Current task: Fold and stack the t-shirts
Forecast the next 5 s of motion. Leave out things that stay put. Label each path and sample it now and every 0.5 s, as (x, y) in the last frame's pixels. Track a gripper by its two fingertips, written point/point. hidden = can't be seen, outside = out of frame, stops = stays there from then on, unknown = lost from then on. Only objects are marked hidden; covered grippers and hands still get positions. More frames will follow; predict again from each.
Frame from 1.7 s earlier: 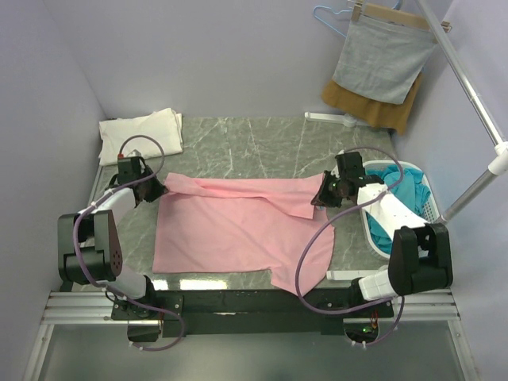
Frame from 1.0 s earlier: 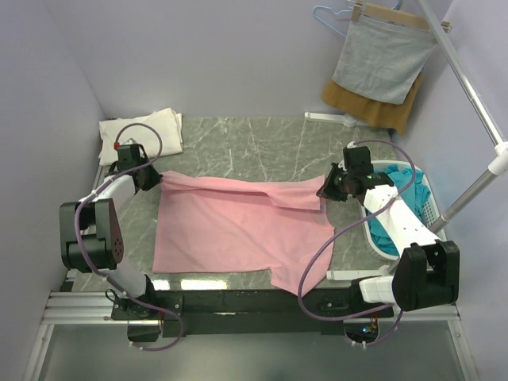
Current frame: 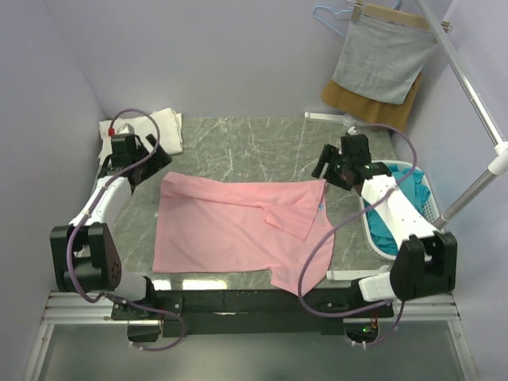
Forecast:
pink t-shirt: (245, 229) (245, 229) (245, 230) (246, 231) (245, 220) (246, 198) stops
robot's left gripper: (151, 173)/(171, 159) (175, 188)/(195, 176) (173, 206)/(193, 192) (175, 174)/(194, 162) (181, 187)/(200, 175) (186, 160)/(204, 150) (171, 169)/(192, 157) (164, 230)/(182, 212) (163, 246)/(180, 226) (163, 242)/(178, 224) (170, 237)/(170, 237)
robot's right gripper: (313, 175)/(333, 183) (298, 182)/(315, 189) (299, 196)/(316, 203) (296, 183)/(313, 190) (294, 184)/(310, 191) (284, 152)/(300, 159) (305, 157)/(325, 166) (316, 216)/(335, 227) (316, 234)/(334, 247) (309, 232)/(319, 240) (316, 238)/(316, 238)

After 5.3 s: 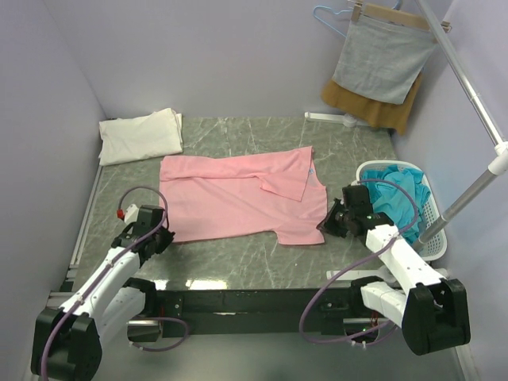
pink t-shirt: (244, 196) (243, 189) (242, 184) (242, 182) (242, 182) (242, 182) (242, 182) (242, 182) (242, 182) (242, 183) (250, 195)
robot's left gripper: (170, 238)/(170, 238) (169, 216)/(169, 216) (170, 195)/(172, 193) (160, 191)/(180, 177) (162, 188)/(183, 173) (165, 192)/(186, 177) (165, 193)/(187, 179) (166, 194)/(187, 180) (171, 173)/(192, 160) (182, 176)/(203, 165) (208, 216)/(230, 208)
robot's right gripper: (318, 227)/(318, 227) (315, 203)/(315, 203) (307, 175)/(307, 176) (299, 155)/(315, 162) (293, 185)/(307, 192) (287, 188)/(301, 195) (294, 186)/(294, 186) (278, 156)/(290, 162) (285, 161)/(304, 169) (284, 170)/(303, 178) (278, 157)/(297, 164)

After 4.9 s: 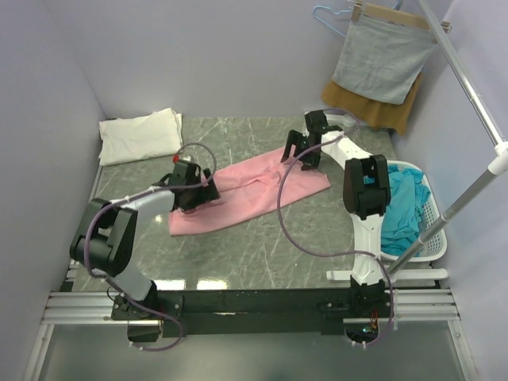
pink t-shirt: (248, 192) (258, 209) (264, 211) (264, 211) (258, 207) (249, 181) stops
robot's left gripper: (198, 207)/(220, 198) (228, 247)/(253, 244) (257, 147)/(282, 146) (270, 160)/(288, 159) (266, 158)/(281, 153) (237, 143)/(252, 136) (243, 139)/(262, 138) (239, 191)/(261, 195) (235, 195)/(256, 200) (247, 193)/(248, 194) (245, 219)/(251, 222)
robot's right gripper: (282, 162)/(300, 169) (267, 146)/(284, 152) (297, 134)/(319, 140) (293, 182)/(313, 189) (267, 200)/(287, 201) (257, 205)/(277, 205) (266, 194)/(288, 195) (286, 182)/(307, 187) (284, 183)/(305, 187) (284, 183)/(304, 187) (283, 191)/(303, 196)

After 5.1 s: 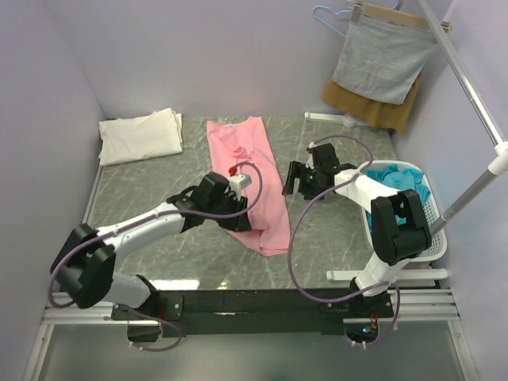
pink t-shirt: (249, 183) (249, 183) (249, 183) (249, 183) (250, 186) (253, 203) (253, 213) (253, 213) (253, 216) (252, 220) (252, 221)
robot's left gripper: (245, 226)/(251, 229) (221, 232)/(244, 237) (212, 222)/(238, 219) (202, 213)/(227, 205) (201, 213)/(225, 204) (202, 207)/(226, 198) (206, 207)/(229, 200) (212, 211)/(235, 206) (223, 206)/(245, 201) (228, 199)/(250, 196) (229, 197)/(251, 195)
robot's right gripper: (283, 193)/(303, 197) (272, 201)/(291, 203) (252, 217)/(270, 216) (254, 228)/(267, 226) (258, 228)/(258, 228) (240, 259)/(240, 259) (234, 278)/(255, 274) (269, 247)/(291, 247) (262, 253)/(283, 249) (258, 293)/(278, 283) (263, 266)/(285, 259)

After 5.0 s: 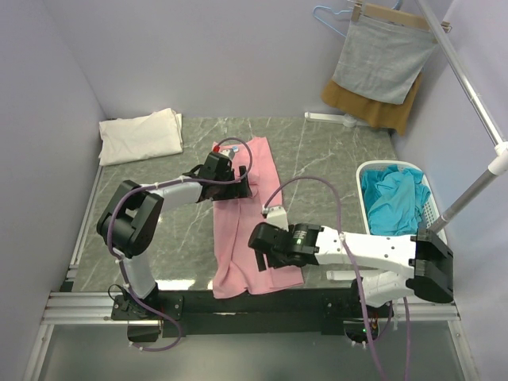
pink t-shirt: (252, 221) (252, 221) (249, 212) (243, 190) stops
robot's left gripper: (229, 197)/(251, 195) (226, 194)/(249, 192) (234, 179)/(256, 177) (225, 159)/(246, 154) (204, 184)/(227, 176) (196, 241)/(218, 227) (185, 248)/(207, 232) (196, 244)/(204, 238) (199, 237)/(199, 237) (196, 227)/(196, 227) (210, 225)/(210, 225)
robot's right gripper: (262, 263)/(284, 257) (264, 239)/(285, 236) (262, 233)/(283, 229) (260, 199)/(280, 197) (255, 198)/(274, 195) (256, 205)/(275, 200) (253, 209)/(272, 203) (248, 215)/(264, 209) (245, 232)/(260, 226) stops

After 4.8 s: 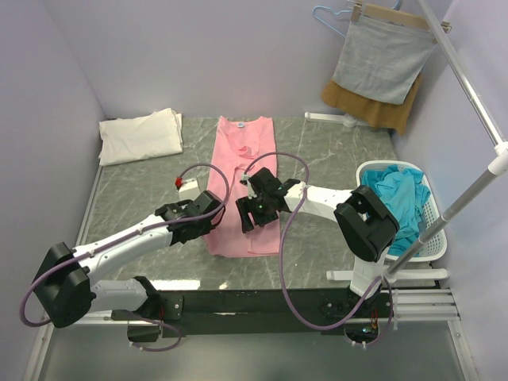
pink t-shirt: (245, 188) (245, 190) (245, 193) (245, 193) (246, 194) (249, 196) (253, 199) stops
robot's left gripper: (203, 225)/(203, 225) (232, 245)/(232, 245) (200, 258)/(228, 255) (195, 223)/(222, 215) (211, 190)/(236, 184) (224, 177)/(248, 173) (227, 174)/(250, 171) (225, 170)/(248, 167) stops
robot's right gripper: (243, 232)/(258, 226) (242, 233)/(257, 226) (243, 231)/(259, 226) (250, 220)/(269, 215) (258, 238)/(276, 234) (273, 245)/(293, 243) (269, 231)/(289, 229) (241, 222)/(252, 221) (235, 217)/(244, 215) (235, 220)/(244, 219) (240, 221)/(240, 221)

